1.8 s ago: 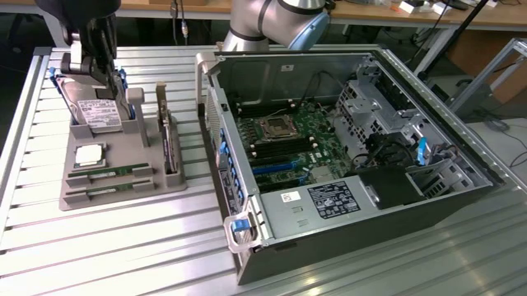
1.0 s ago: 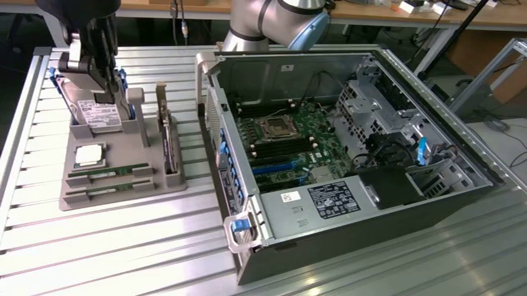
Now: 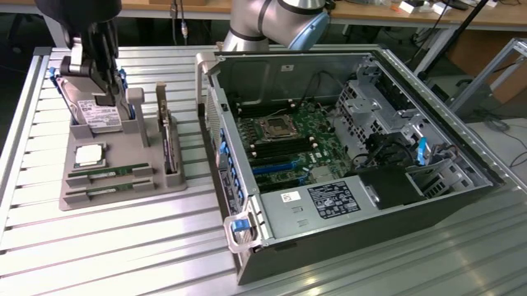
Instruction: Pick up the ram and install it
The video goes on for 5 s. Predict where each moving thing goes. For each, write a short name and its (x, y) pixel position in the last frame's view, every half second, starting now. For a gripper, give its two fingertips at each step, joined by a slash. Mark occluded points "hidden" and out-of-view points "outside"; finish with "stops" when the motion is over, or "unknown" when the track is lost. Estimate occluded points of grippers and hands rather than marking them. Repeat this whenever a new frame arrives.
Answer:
gripper: (111, 93)/(108, 103) (111, 94)/(108, 104) (112, 96)/(109, 106) (112, 97)/(109, 107) (112, 98)/(109, 108) (113, 99)/(110, 109) (113, 99)/(110, 109) (113, 100)/(110, 110) stops

